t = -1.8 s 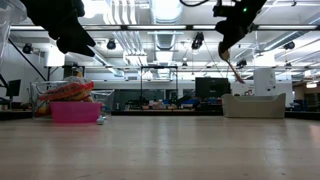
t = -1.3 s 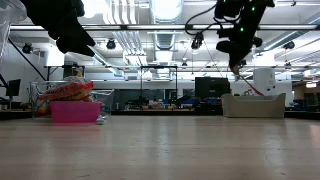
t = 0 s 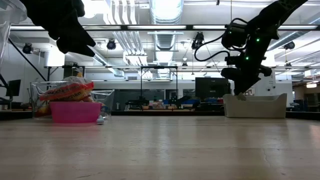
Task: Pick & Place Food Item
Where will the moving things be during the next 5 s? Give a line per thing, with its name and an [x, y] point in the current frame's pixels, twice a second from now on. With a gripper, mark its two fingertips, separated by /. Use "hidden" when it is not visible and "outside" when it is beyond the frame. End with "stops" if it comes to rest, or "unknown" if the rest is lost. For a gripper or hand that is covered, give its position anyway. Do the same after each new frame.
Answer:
silver spoon: [101, 120] [101, 120] [101, 120] [101, 120] [101, 120] [101, 120] [101, 120] [102, 120] [107, 119] [118, 118] [118, 118]
robot's right gripper: [237, 95]/[241, 94] [231, 94]/[238, 93] [217, 76]/[225, 77] [199, 56]/[204, 62] [191, 39]/[195, 48] [150, 52]/[158, 63] [102, 81]/[117, 85] [89, 105]/[105, 106] [105, 121]/[119, 118] [129, 119]/[140, 114] [114, 84]/[126, 85]

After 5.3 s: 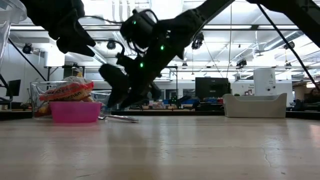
silver spoon: [118, 118] [118, 118] [119, 118] [120, 118] [126, 106] [138, 85] [190, 56] [230, 42] [242, 60] [253, 77] [256, 89]
robot's right gripper: [109, 105]/[120, 106] [113, 118]/[124, 118] [119, 122]/[121, 123] [120, 123]/[122, 123] [125, 117]/[126, 118] [140, 86]/[141, 86] [192, 55]/[193, 55] [241, 36]/[241, 36] [265, 52]/[266, 51] [260, 75]/[261, 74] [260, 91]/[260, 90]

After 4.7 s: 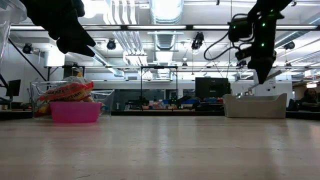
silver spoon: [258, 84] [254, 93] [255, 97] [255, 100] hidden hidden hidden hidden hidden hidden hidden
robot's right gripper: [261, 83]/[262, 82] [256, 93]/[256, 92] [256, 101]/[256, 100] [258, 103]/[259, 102] [255, 102]/[256, 98] [253, 96]/[255, 92] [244, 67]/[249, 65] [218, 24]/[220, 30] [204, 7]/[203, 14] [210, 8]/[210, 8] [238, 24]/[238, 24]

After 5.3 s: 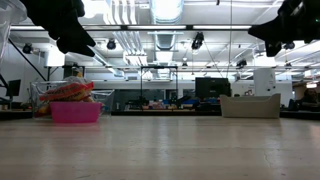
robot's left gripper: [95, 55]/[95, 45] [95, 55]/[95, 45] [95, 55]/[95, 45] [95, 55]/[95, 45] [97, 50]/[95, 42] [88, 38]/[83, 24] [81, 43]/[68, 28] [80, 43]/[65, 29] stops
robot's right gripper: [247, 32]/[247, 32] [249, 48]/[249, 48] stops

